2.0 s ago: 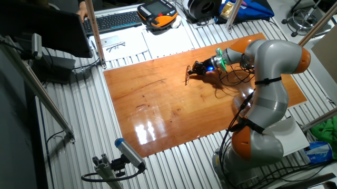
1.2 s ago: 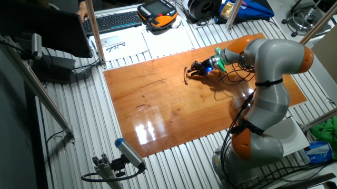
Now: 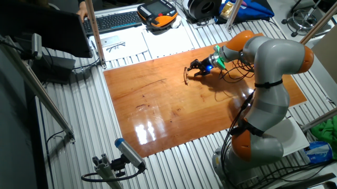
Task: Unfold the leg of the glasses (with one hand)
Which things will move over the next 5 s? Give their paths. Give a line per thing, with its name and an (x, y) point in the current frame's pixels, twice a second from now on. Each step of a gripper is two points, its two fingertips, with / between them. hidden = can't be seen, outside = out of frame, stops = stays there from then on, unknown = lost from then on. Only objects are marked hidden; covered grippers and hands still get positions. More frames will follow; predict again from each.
gripper: (187, 71)/(193, 76) (188, 72)/(191, 75) (189, 74)/(189, 74) (187, 74)/(187, 74) (187, 74)/(187, 74) (187, 75)/(187, 75) (187, 75)/(187, 75) (187, 75)/(187, 75) (185, 75)/(185, 75) stops

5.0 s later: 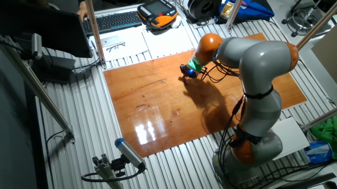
brown-framed glasses: (186, 76) (186, 76) (187, 76) (189, 77) (189, 77) (189, 78) (192, 78) (194, 78) (195, 77) stops
gripper: (183, 77)/(183, 77) (183, 77)/(183, 77) (184, 78)/(184, 78) (187, 79)/(187, 79) (189, 79)/(189, 79) (189, 80)/(189, 80) (191, 80)/(191, 80) (193, 80)/(193, 80) (194, 80)/(194, 80) (195, 80)/(195, 80) (197, 80)/(197, 80)

